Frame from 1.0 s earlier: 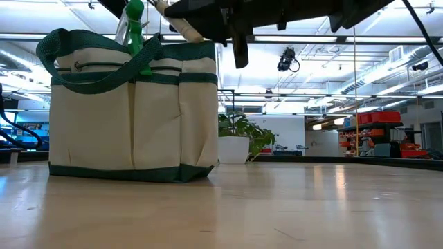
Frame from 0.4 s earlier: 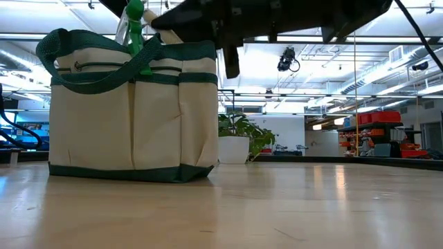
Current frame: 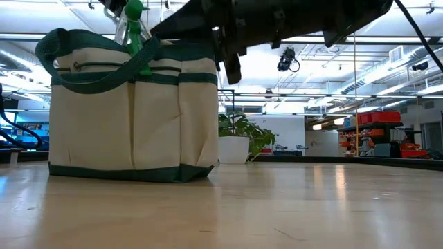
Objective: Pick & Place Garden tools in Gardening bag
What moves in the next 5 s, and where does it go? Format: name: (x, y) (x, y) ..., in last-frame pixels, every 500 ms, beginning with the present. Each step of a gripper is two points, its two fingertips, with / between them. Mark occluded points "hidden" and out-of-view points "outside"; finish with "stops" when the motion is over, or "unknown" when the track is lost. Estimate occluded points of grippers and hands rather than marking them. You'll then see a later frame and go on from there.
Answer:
robot's left gripper: (136, 32)/(132, 28) (136, 32)/(132, 28) (145, 26)/(143, 23) (147, 21)/(146, 17) (139, 23)/(135, 16) (130, 41)/(125, 33) (130, 47)/(125, 40) (133, 49)/(129, 42) (131, 70)/(127, 64) (131, 70)/(127, 65) (125, 98)/(121, 94)
robot's right gripper: (152, 34)/(160, 48) (157, 8)/(165, 25) outside (264, 4)/(264, 10) (311, 24)/(310, 29) (317, 34)/(316, 40) (314, 36)/(313, 41) (314, 43)/(313, 48) (313, 50)/(312, 55) (321, 64)/(320, 69) (321, 67)/(320, 71)

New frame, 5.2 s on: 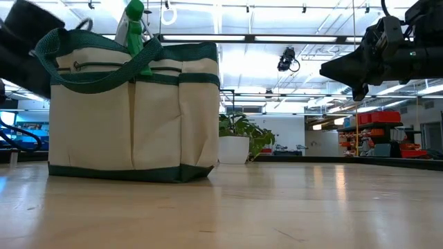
robot's left gripper: (121, 114)/(117, 111) (110, 132)/(107, 128) (113, 119)/(110, 114) (118, 67)/(114, 57) (122, 69)/(121, 60) (122, 73)/(123, 65) (121, 67)/(120, 58) (120, 64)/(117, 54) stops
robot's right gripper: (321, 67)/(320, 71) (323, 57)/(322, 62) (345, 18)/(342, 24) (349, 13)/(347, 19) stops

